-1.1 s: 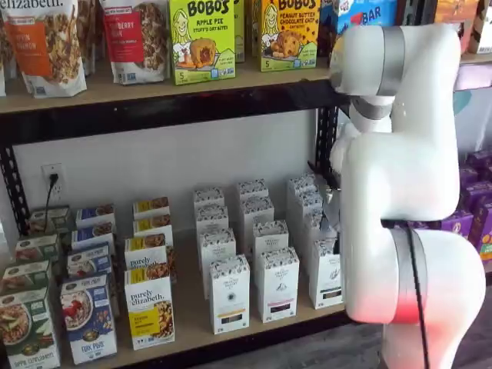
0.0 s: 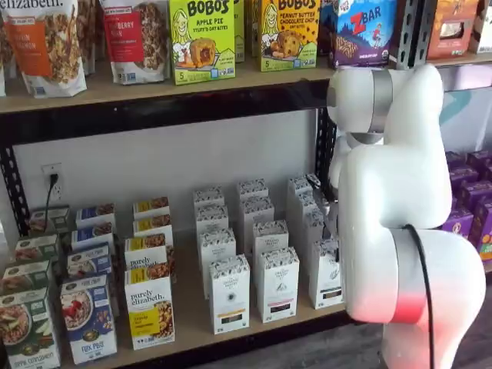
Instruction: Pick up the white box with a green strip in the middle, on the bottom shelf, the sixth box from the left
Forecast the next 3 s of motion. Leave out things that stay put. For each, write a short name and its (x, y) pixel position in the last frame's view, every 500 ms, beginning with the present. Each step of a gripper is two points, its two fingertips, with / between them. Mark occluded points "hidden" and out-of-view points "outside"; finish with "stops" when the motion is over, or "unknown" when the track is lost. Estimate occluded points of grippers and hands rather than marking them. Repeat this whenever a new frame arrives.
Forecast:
white box with green strip: (328, 274) (328, 274) (328, 274) (328, 274) (328, 278) (328, 282) (326, 284)
robot gripper: (338, 261)/(339, 244) (337, 270)/(334, 252) (336, 272)/(333, 255) (334, 271)/(331, 258) (332, 273)/(331, 260) (332, 278)/(331, 265) (331, 281)/(331, 267)

